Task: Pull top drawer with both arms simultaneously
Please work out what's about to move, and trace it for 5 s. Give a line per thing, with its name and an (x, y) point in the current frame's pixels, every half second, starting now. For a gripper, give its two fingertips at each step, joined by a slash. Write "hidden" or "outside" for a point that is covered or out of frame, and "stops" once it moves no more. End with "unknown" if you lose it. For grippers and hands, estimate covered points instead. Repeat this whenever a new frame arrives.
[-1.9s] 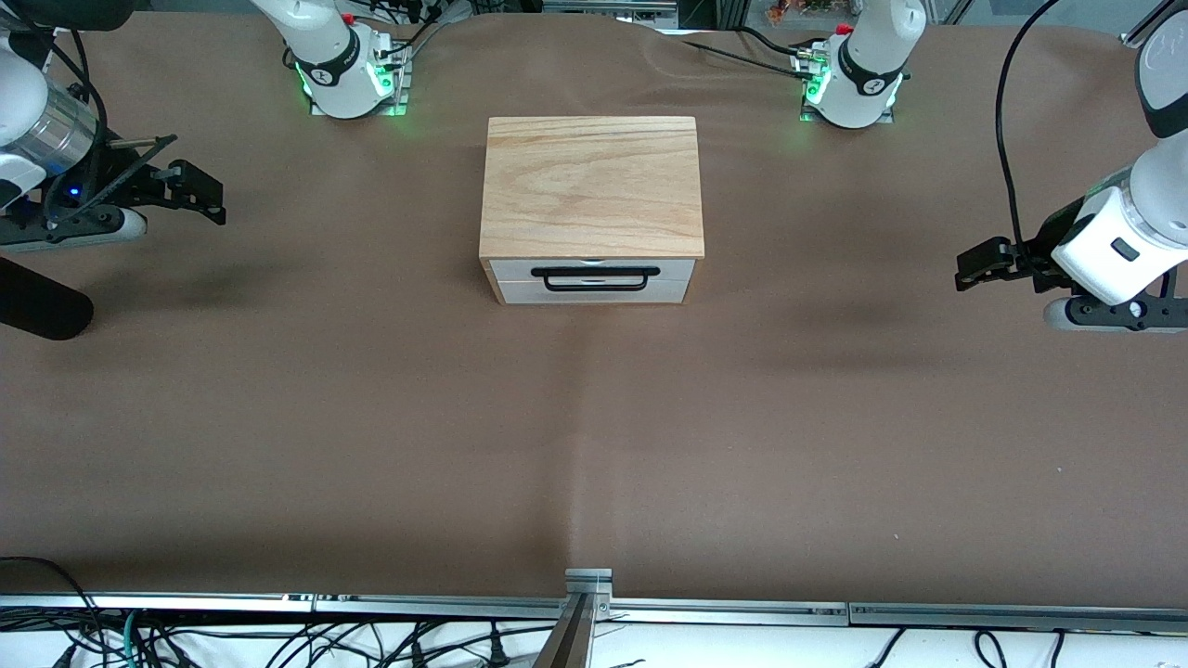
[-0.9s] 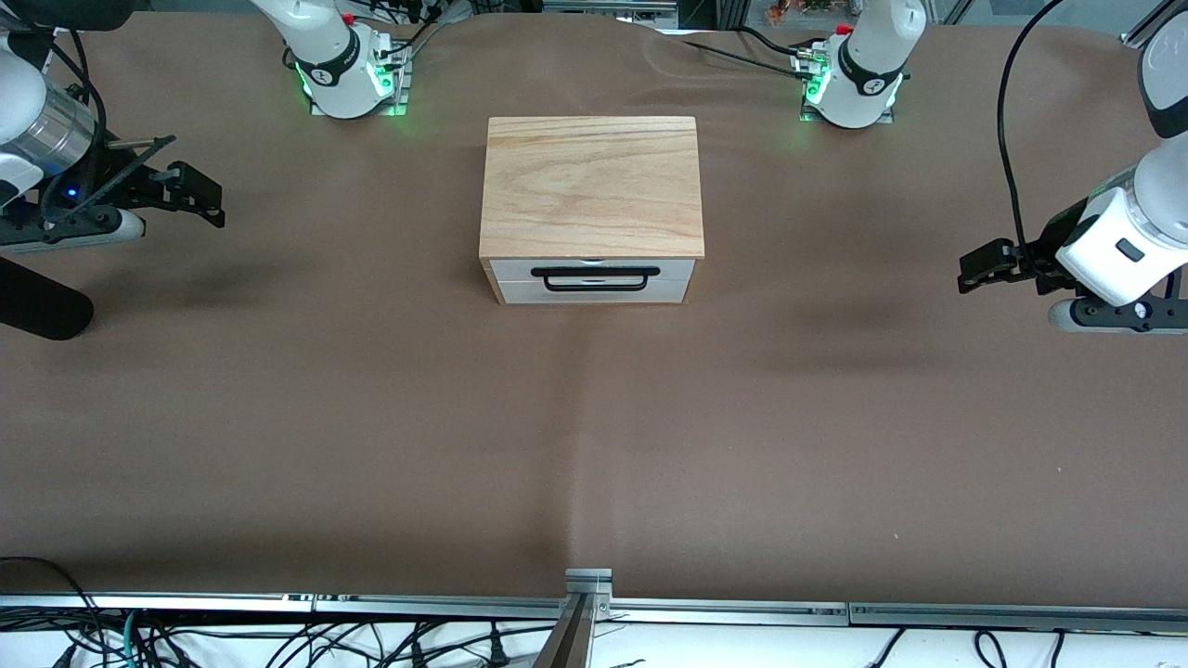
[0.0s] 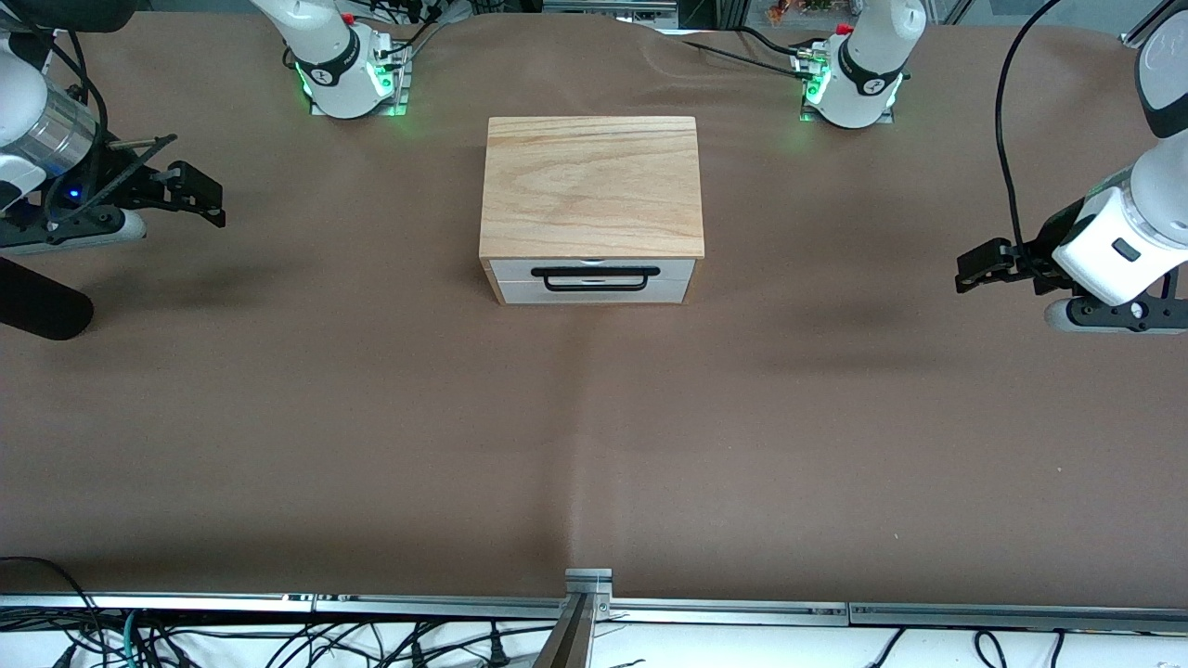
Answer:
robot's left gripper: (960, 284)/(1031, 286) (952, 286)/(1023, 288) (887, 285)/(946, 293) (829, 297)/(876, 303) (769, 314)/(800, 323) (739, 327)/(756, 340) (681, 299)/(690, 317) (648, 276)/(655, 298) stops
robot's right gripper: (147, 231)/(219, 221) (151, 232)/(223, 221) (117, 229)/(188, 220) (124, 229)/(195, 219) (136, 220)/(207, 208) (143, 222)/(214, 210) (151, 222)/(222, 209) stops

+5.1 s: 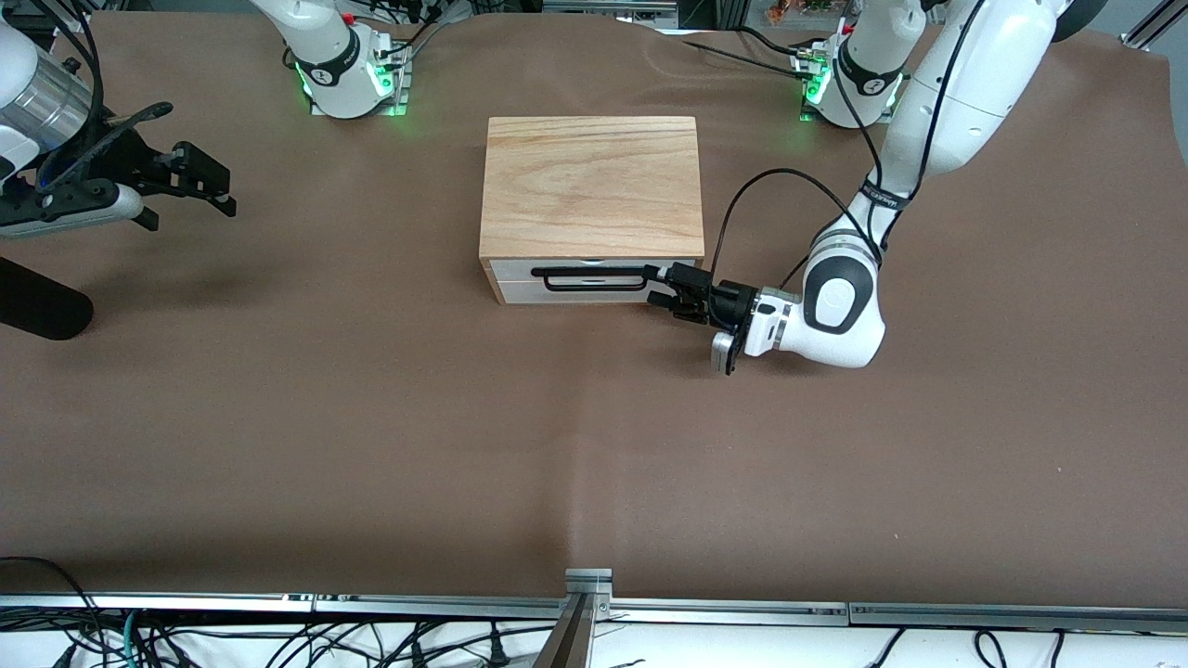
robot's left gripper: (643, 271)/(647, 295) (641, 273)/(644, 295) (640, 274)/(643, 295) (638, 279)/(640, 295) (636, 282)/(639, 295) (633, 285)/(635, 292) (633, 286)/(634, 291) (633, 286)/(634, 291) (633, 287)/(634, 292) (631, 290)/(633, 295) (631, 305)/(632, 310)
robot's right gripper: (159, 224)/(230, 211) (221, 245)/(283, 225) (354, 296)/(395, 269) (447, 320)/(476, 298) (530, 316)/(560, 298) (547, 300)/(568, 288) (553, 296)/(570, 286) (563, 292)/(574, 285) (566, 292)/(574, 286) (566, 294)/(573, 289) (566, 309)/(572, 304)

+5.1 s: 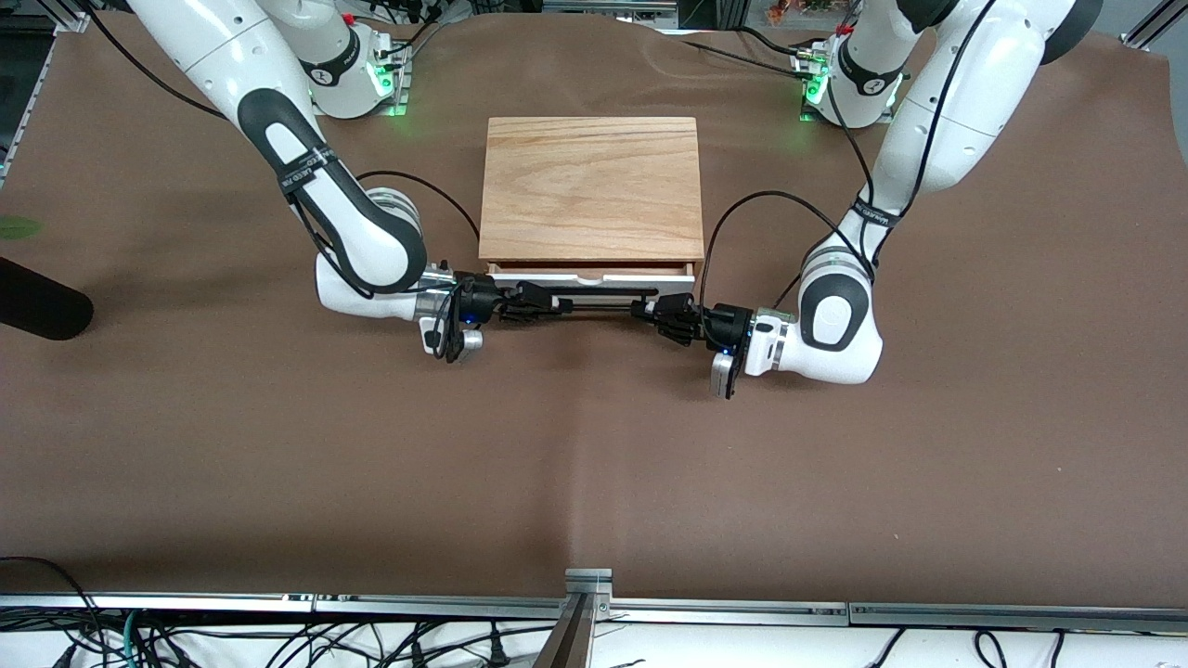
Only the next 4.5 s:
white-fronted wooden drawer with black handle: (592, 230) (591, 258) (589, 286) (588, 311) (586, 323) stops
robot's left gripper: (631, 308)/(632, 313) (631, 344)/(632, 348) (629, 376)/(631, 380) (629, 397)/(630, 400) (636, 404)/(638, 410) (637, 401)/(642, 413) (642, 399)/(649, 416) (660, 400)/(678, 417) (759, 388)/(801, 417) (877, 397)/(940, 429)
robot's right gripper: (567, 311)/(572, 307) (565, 346)/(571, 343) (561, 376)/(567, 374) (561, 396)/(566, 395) (554, 407)/(559, 406) (543, 414)/(552, 414) (523, 426)/(541, 423) (436, 399)/(465, 382) (266, 322)/(316, 300) (157, 240)/(226, 222)

